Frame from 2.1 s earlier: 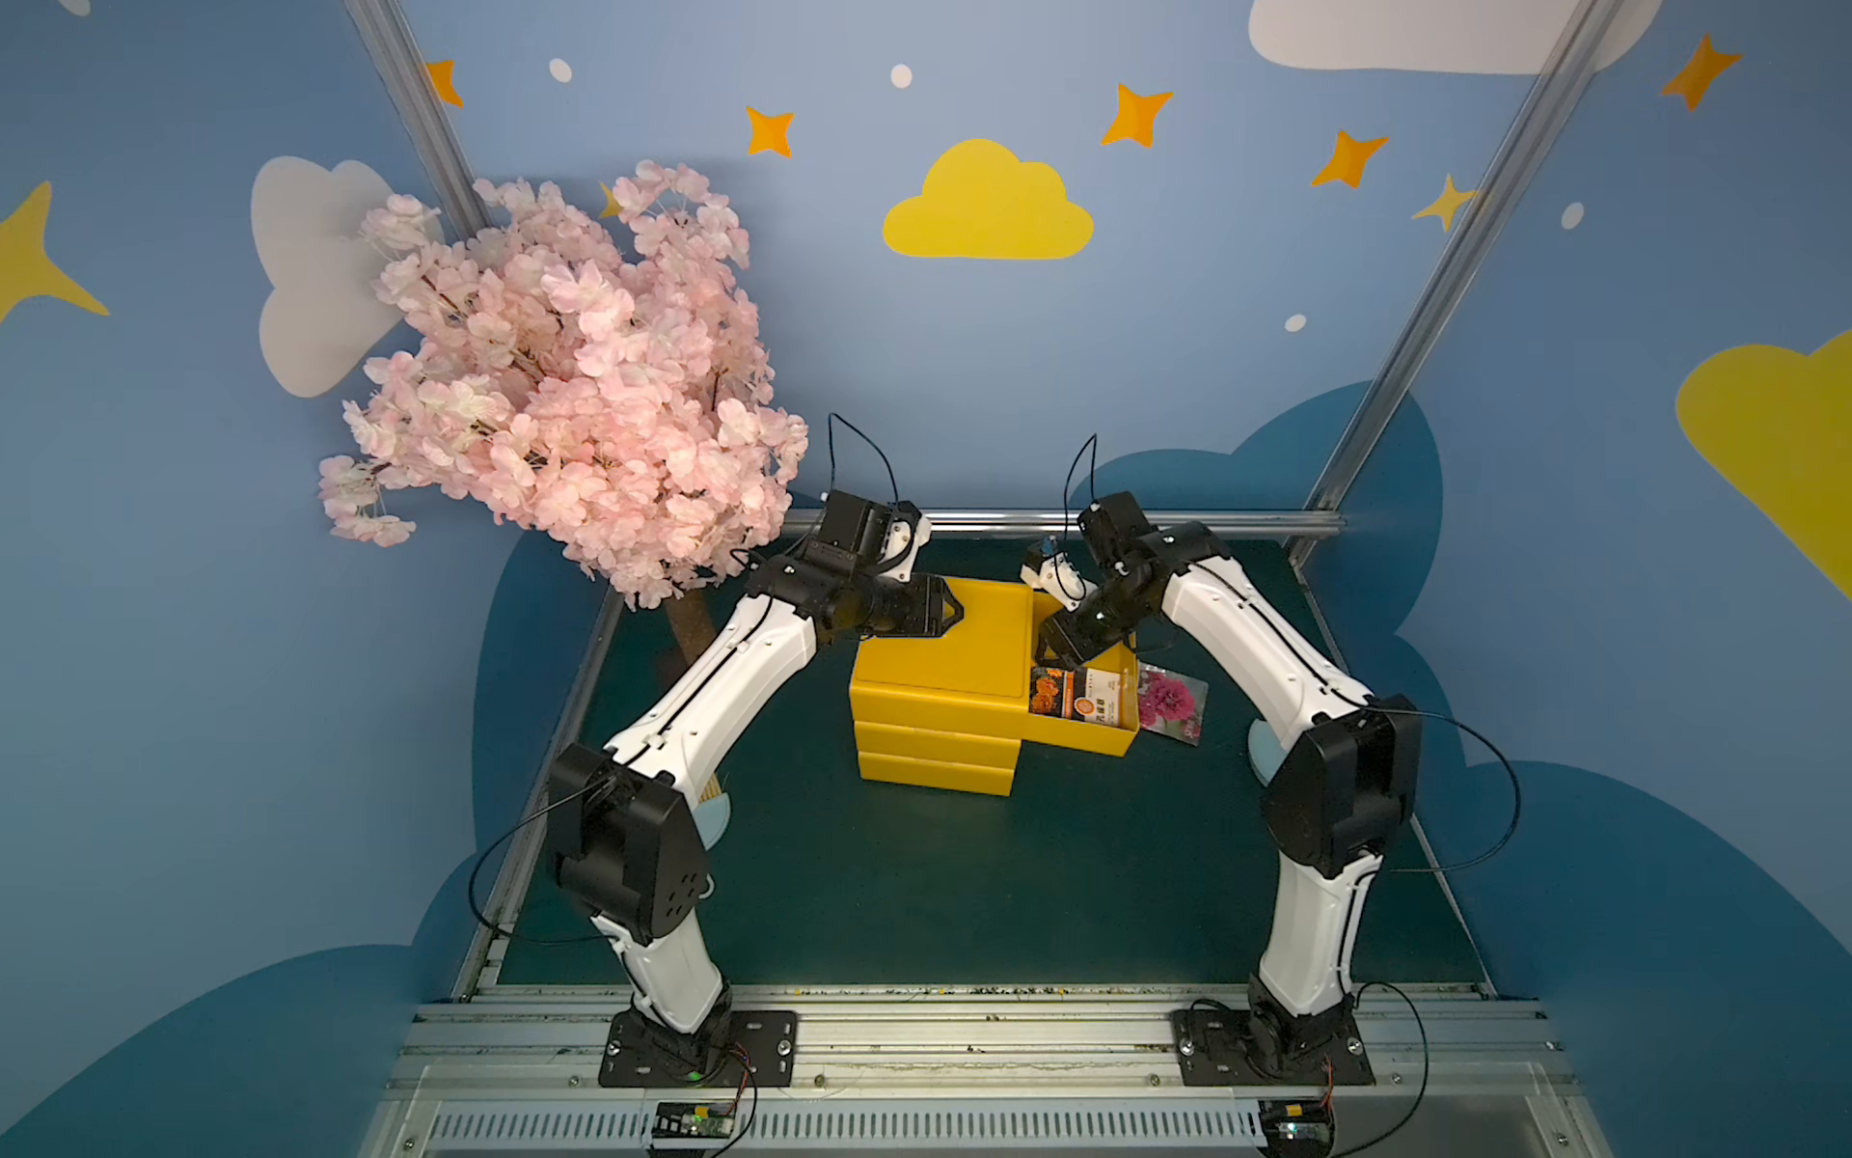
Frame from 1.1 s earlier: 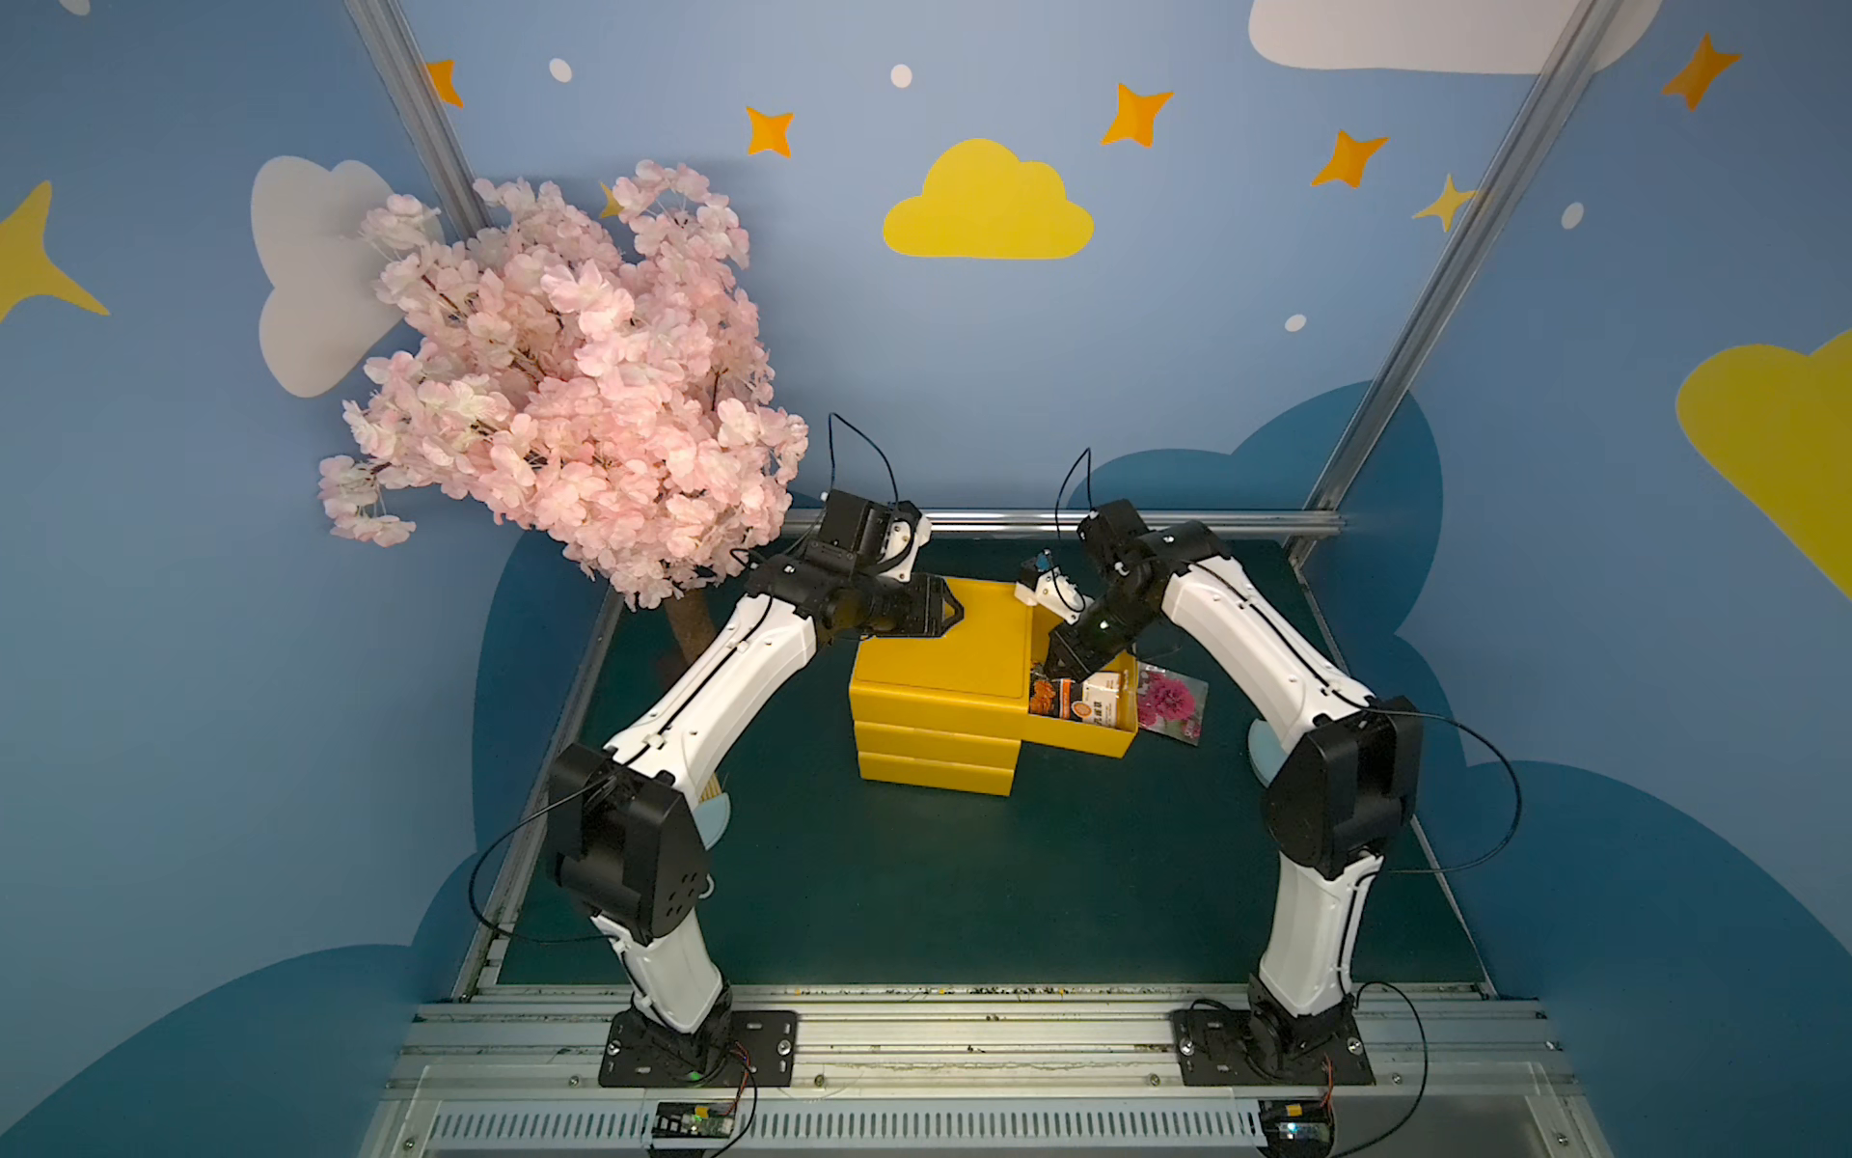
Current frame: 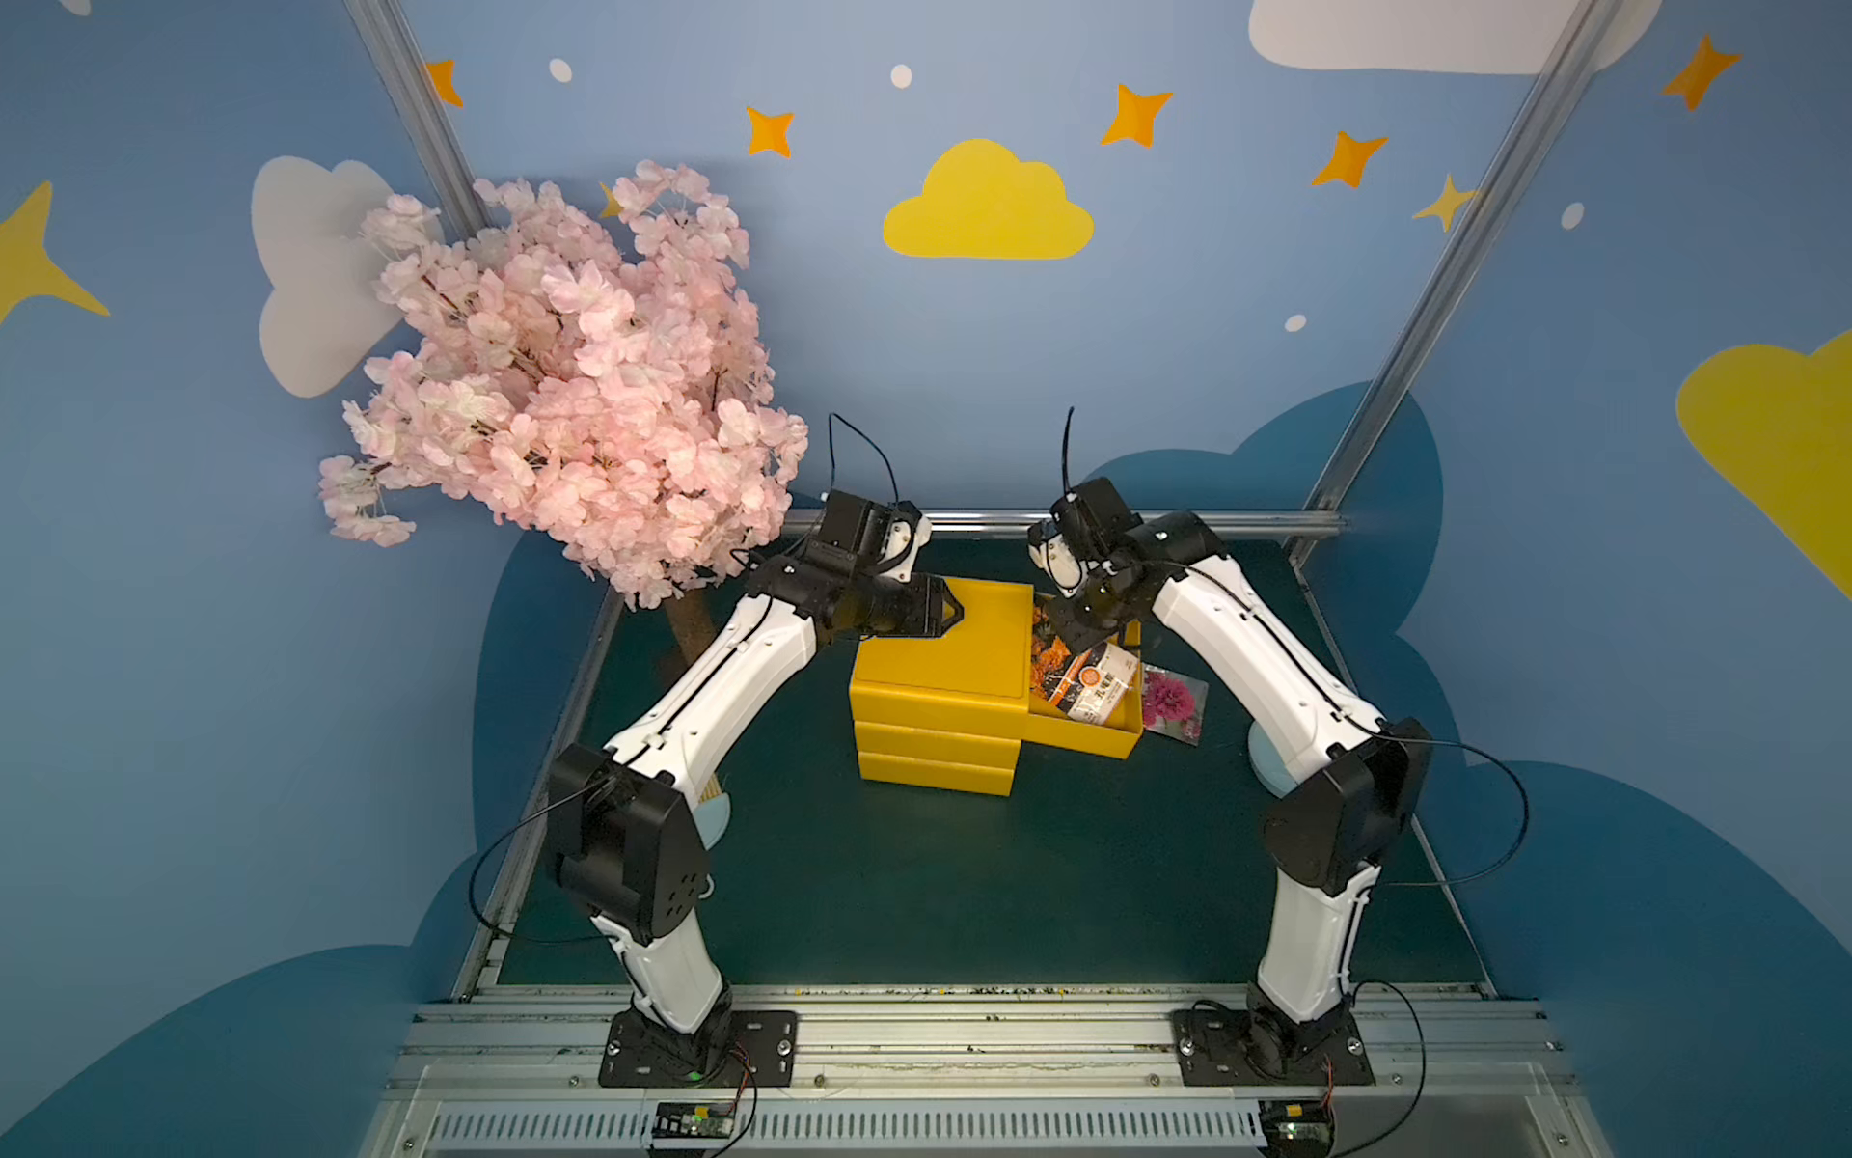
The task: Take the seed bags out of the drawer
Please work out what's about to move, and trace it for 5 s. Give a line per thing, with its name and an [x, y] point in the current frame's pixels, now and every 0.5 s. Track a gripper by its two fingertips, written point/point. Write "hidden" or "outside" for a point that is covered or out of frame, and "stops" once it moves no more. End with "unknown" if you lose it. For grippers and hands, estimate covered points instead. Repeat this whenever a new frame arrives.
yellow top drawer: [1062, 669] [1069, 669] [1091, 672] stops
seed bag with orange flowers: [1082, 675] [1085, 653] [1100, 634] [1101, 612] [1102, 591] [1181, 550] [1270, 648] [1205, 658] [1178, 691] stops
right gripper: [1074, 654]/[1065, 651] [1069, 634]/[1060, 631] [1074, 620]/[1065, 617] [1079, 605]/[1072, 601] [1085, 591]/[1079, 585] [1169, 541]/[1166, 533] [1276, 625]/[1273, 617] [1225, 645]/[1223, 636] [1200, 671]/[1196, 657] [1191, 682]/[1187, 665] [1177, 680]/[1176, 663]

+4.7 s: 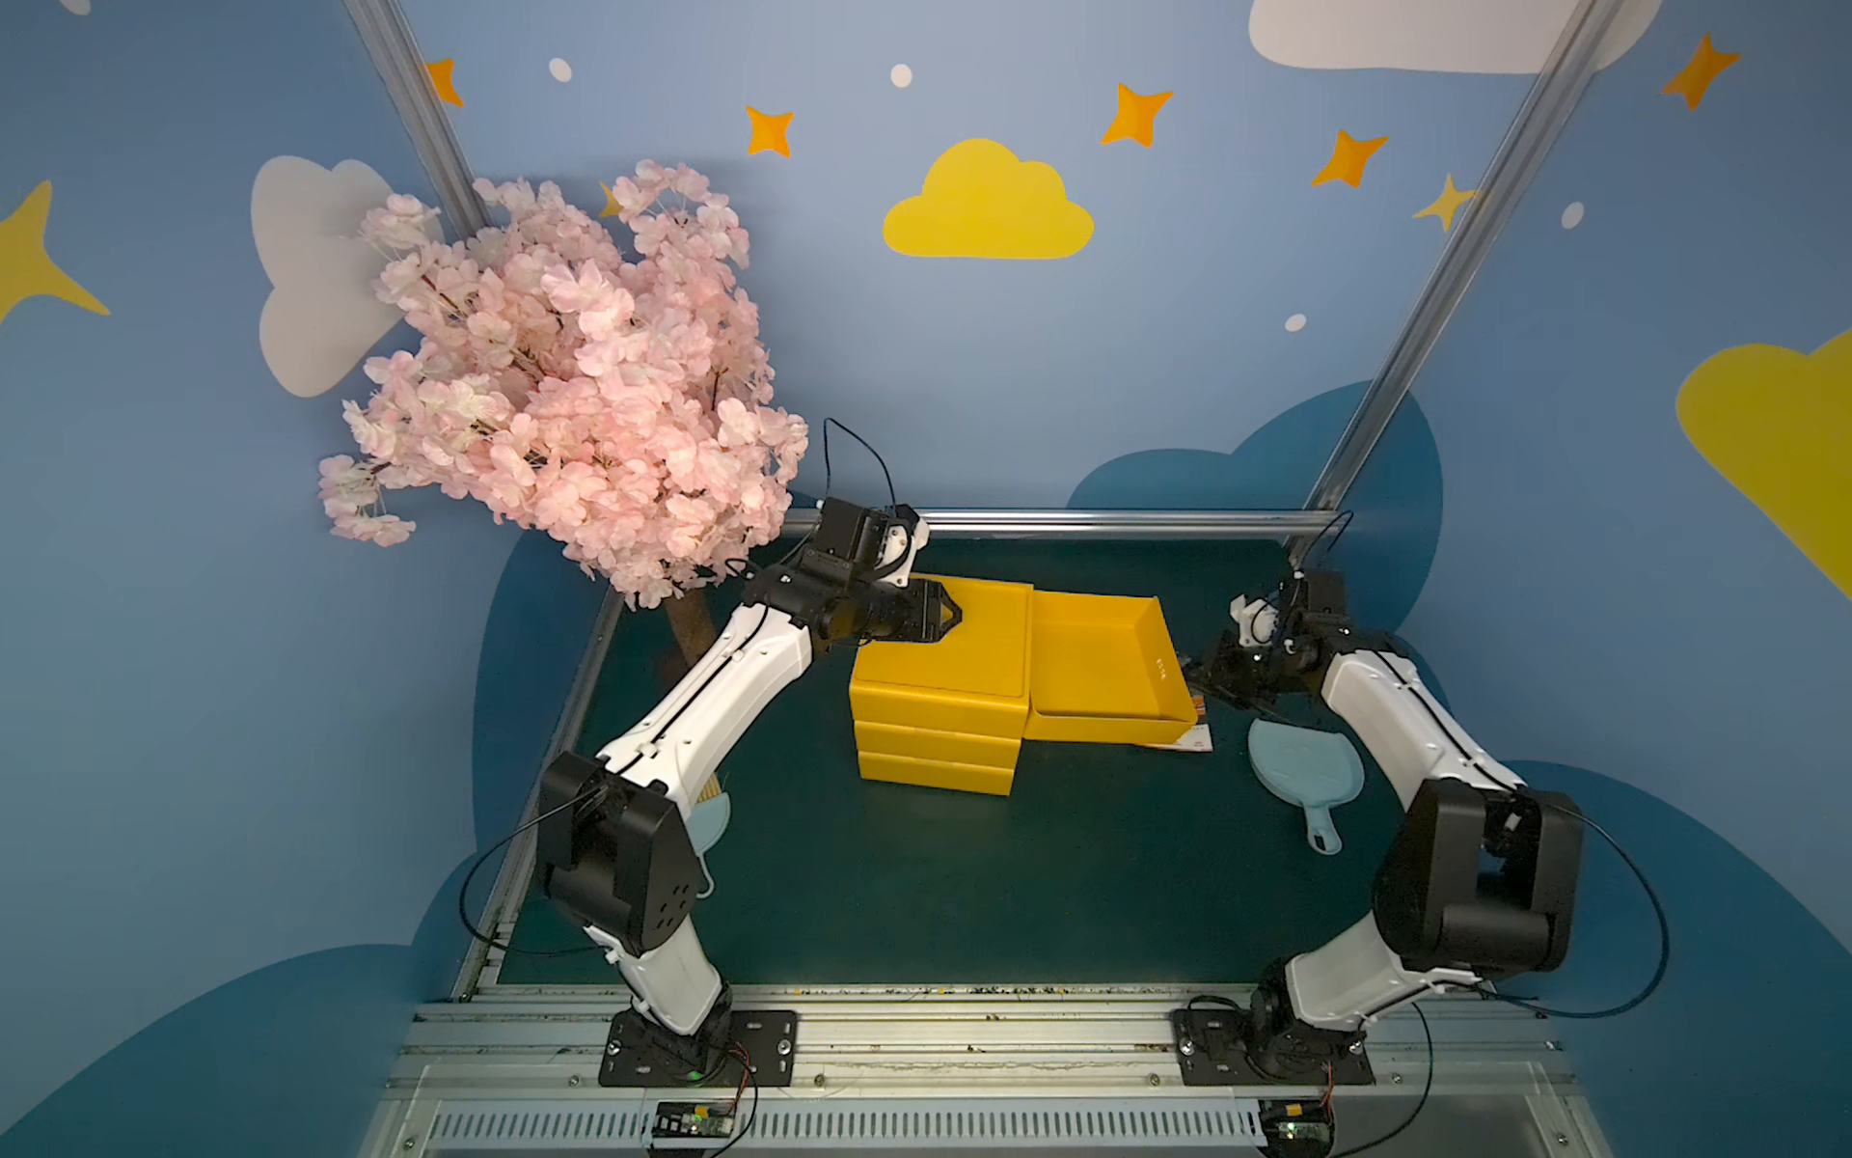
yellow top drawer: [1108, 666] [1091, 675] [1065, 672] [1003, 663] [955, 656] stops
right gripper: [1186, 683]/[1184, 666] [1169, 677]/[1169, 660] [1146, 663]/[1146, 648] [1093, 655]/[1093, 642] [1047, 660]/[1048, 647] [1034, 693]/[1036, 677] [1034, 708]/[1034, 688] [1032, 710]/[1033, 686] [1030, 706]/[1033, 680] [1032, 702]/[1035, 683] [1061, 711]/[1064, 694]

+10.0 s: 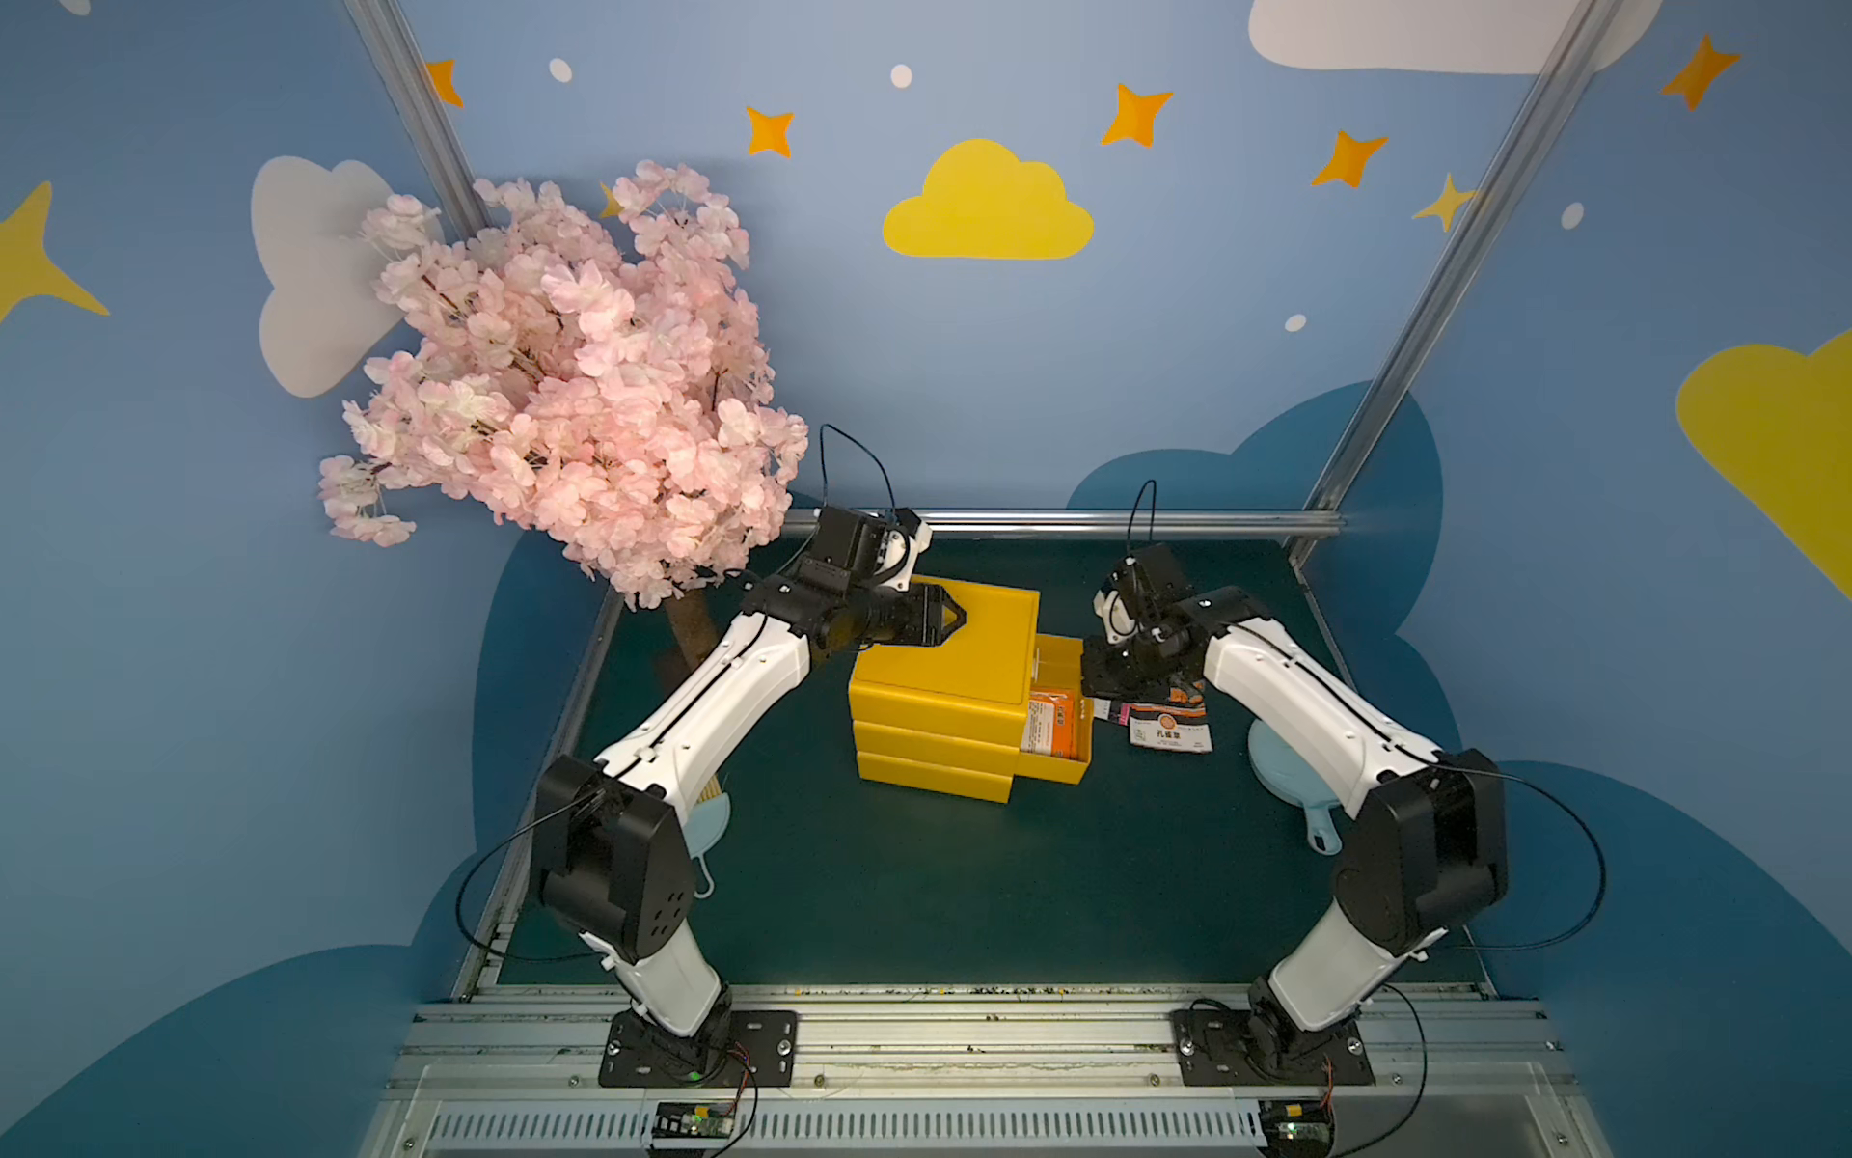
yellow middle drawer: [1013, 703] [1030, 703] [1053, 709] stops
orange seed bag with white label: [1022, 721] [1039, 721] [1062, 727] stops
right gripper: [1085, 695]/[1082, 686] [1100, 692]/[1097, 683] [1126, 695]/[1123, 686] [1101, 686]/[1096, 676] [1076, 676]/[1070, 665] [1054, 699]/[1045, 688] [1056, 704]/[1046, 692] [1059, 708]/[1047, 697] [1059, 707]/[1052, 700] [1062, 694]/[1055, 685] [1063, 677]/[1054, 666]

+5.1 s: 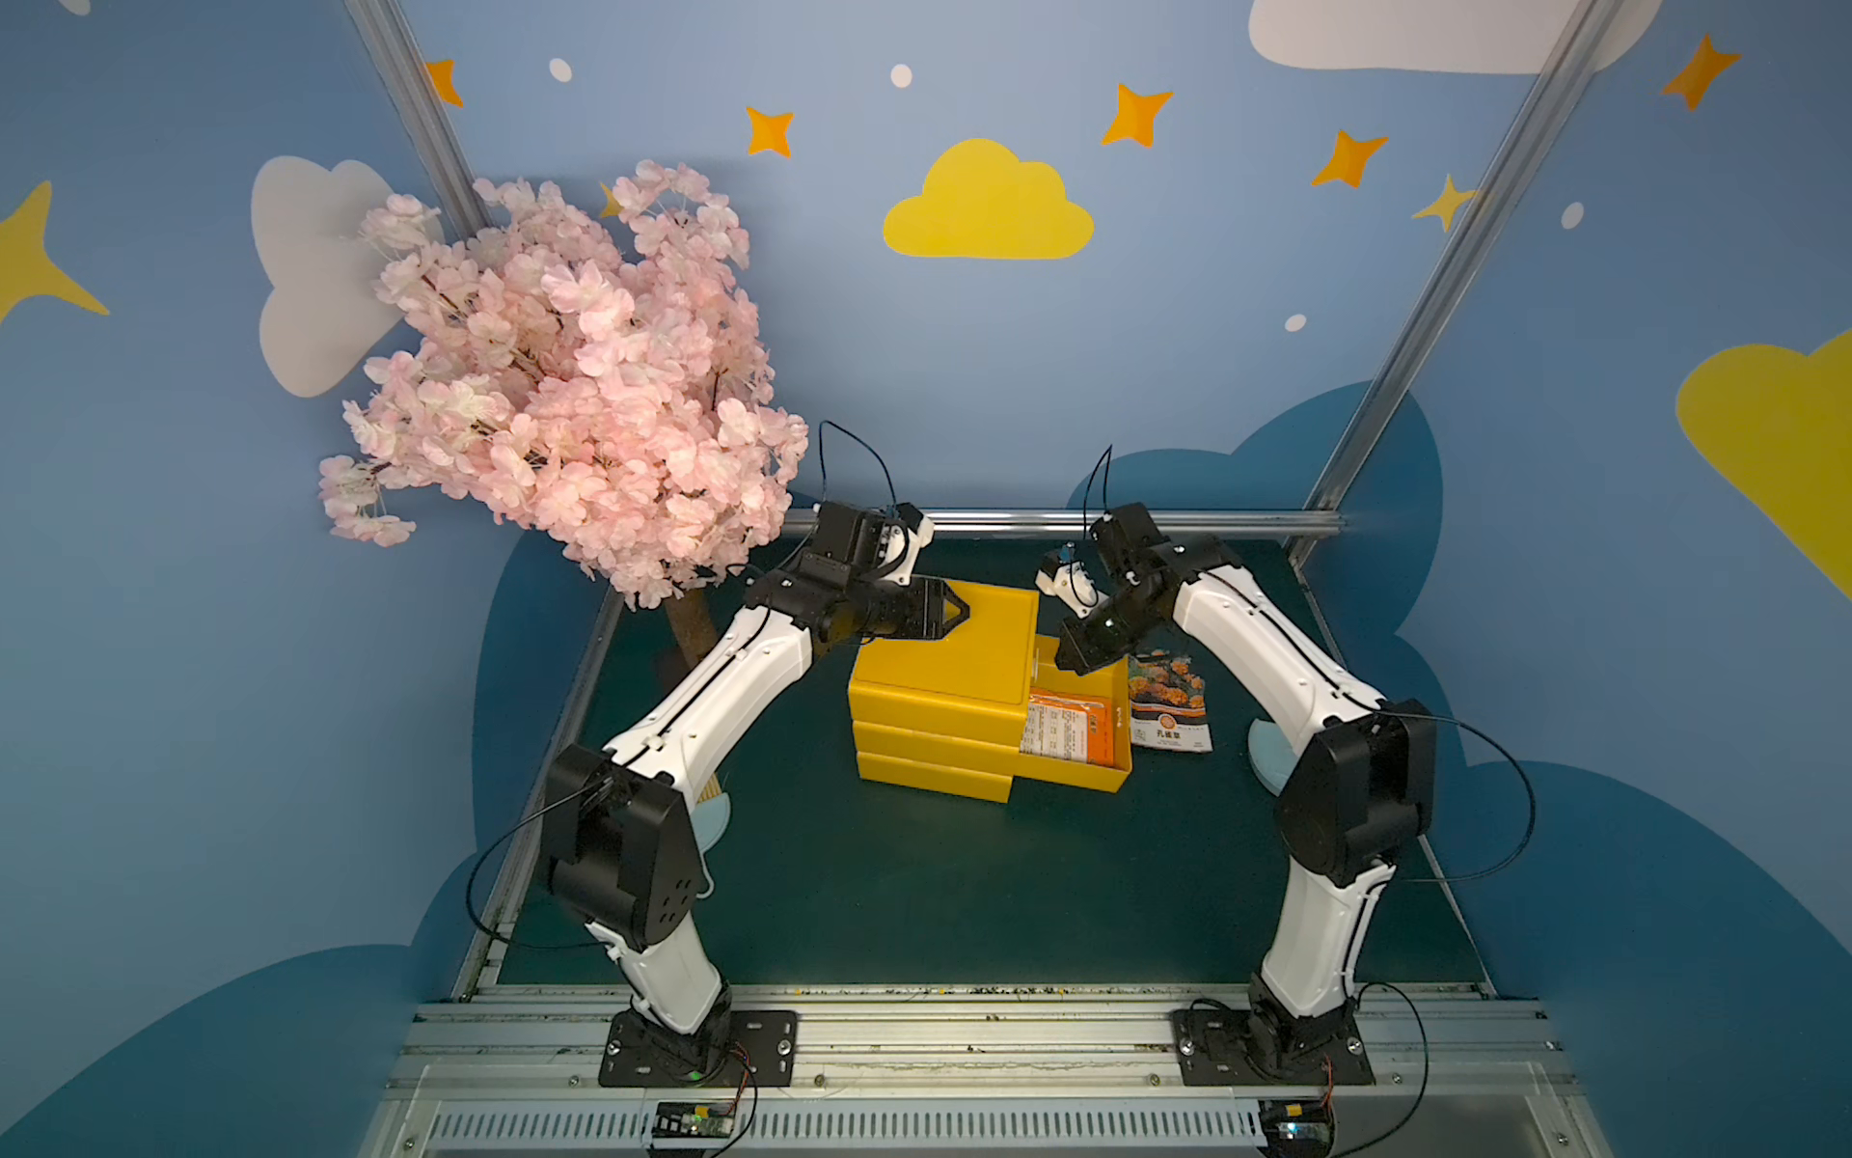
right gripper: [1062, 675]/[1053, 663] [1047, 680]/[1036, 663] [1047, 683]/[1036, 669] [1053, 695]/[1040, 681] [1059, 708]/[1045, 693] [1061, 717]/[1046, 702] [1057, 716]/[1048, 707] [1056, 715]/[1050, 709] [1058, 714]/[1052, 708] [1061, 710]/[1055, 703] [1069, 700]/[1061, 689]

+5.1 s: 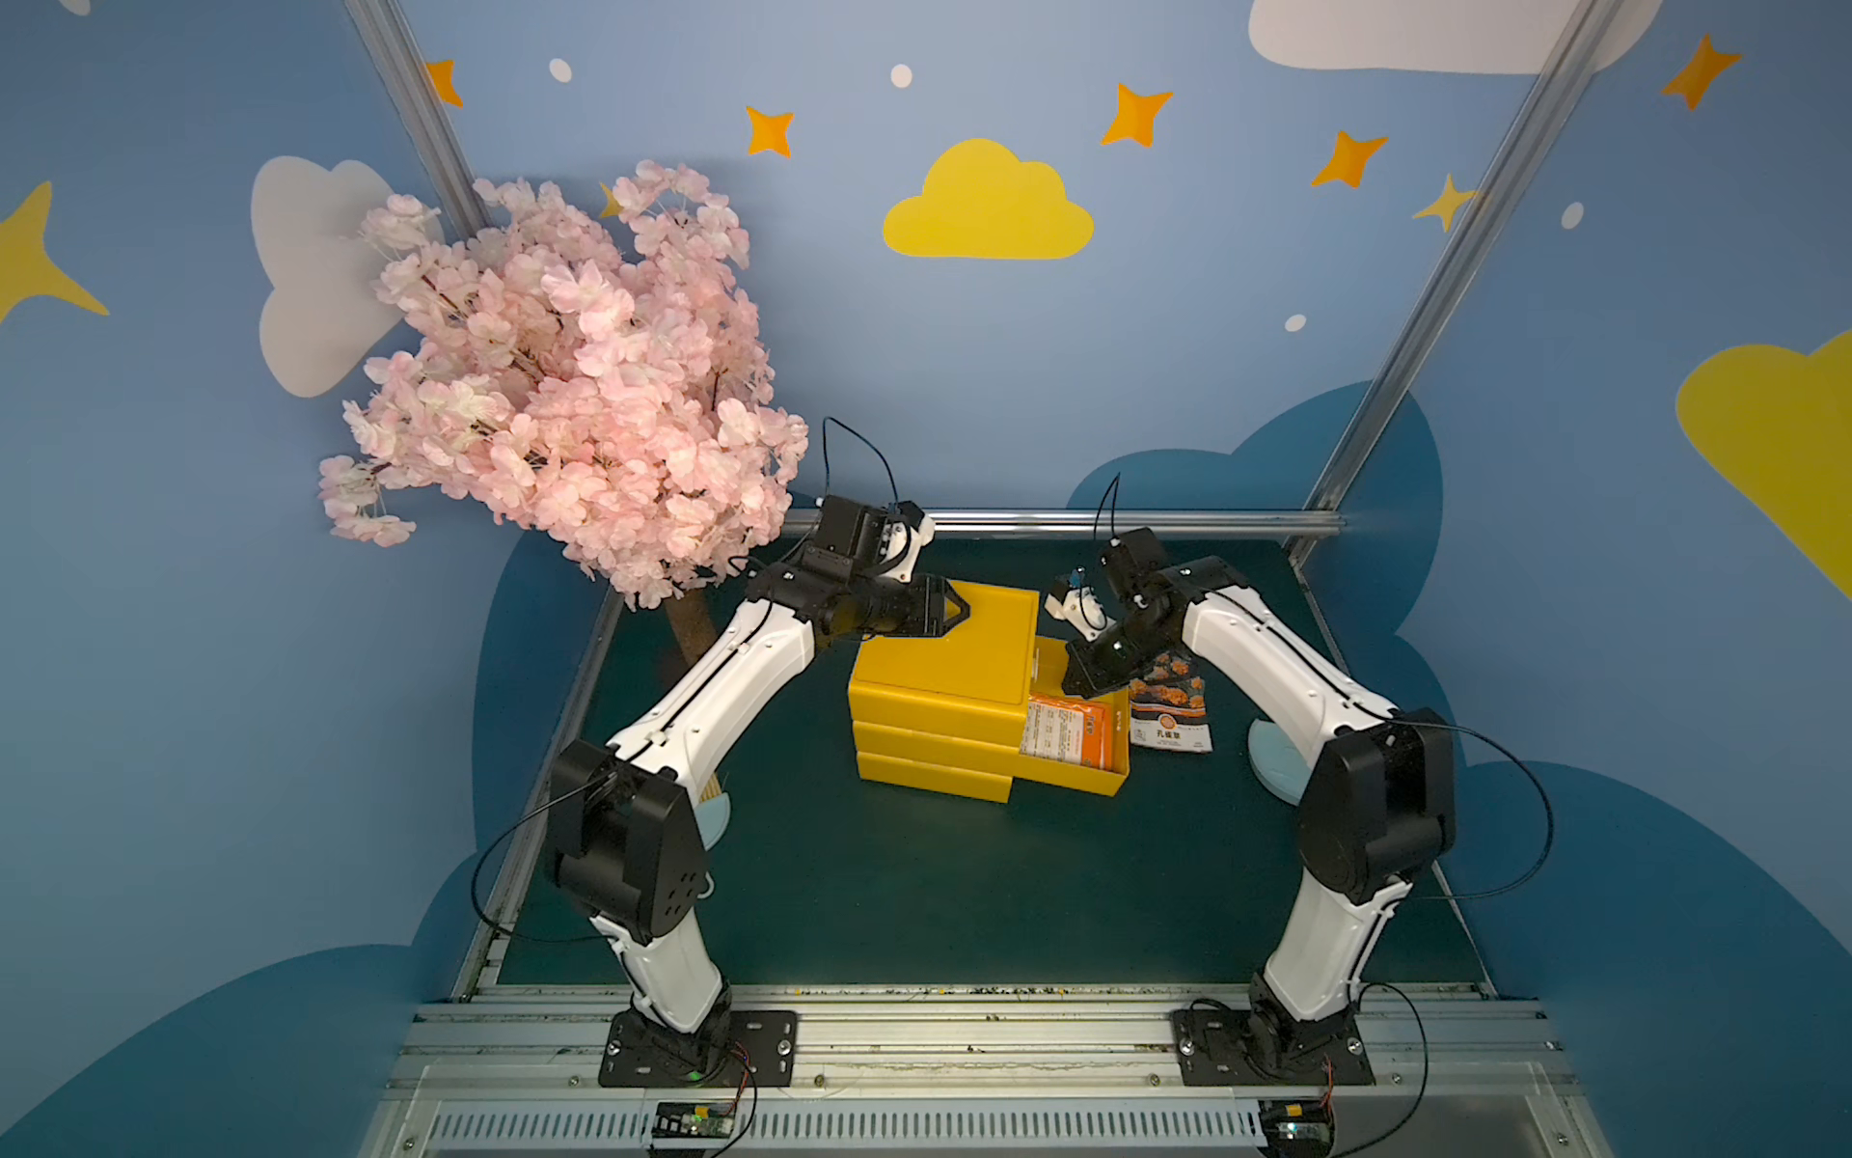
orange seed bag with white label: [1059, 730] [1059, 730] [1059, 730] [1059, 730] [1059, 730] [1059, 730] [1059, 730] [1060, 727] [1063, 717] [1077, 702] [1088, 689]
right gripper: [1071, 698]/[1062, 686] [1064, 709]/[1051, 697] [1060, 716]/[1046, 703] [1059, 711]/[1047, 699] [1059, 716]/[1047, 705] [1059, 715]/[1052, 709] [1057, 717]/[1051, 711] [1064, 709]/[1058, 703] [1087, 693]/[1082, 687] [1109, 684]/[1104, 678] [1126, 680]/[1120, 675]

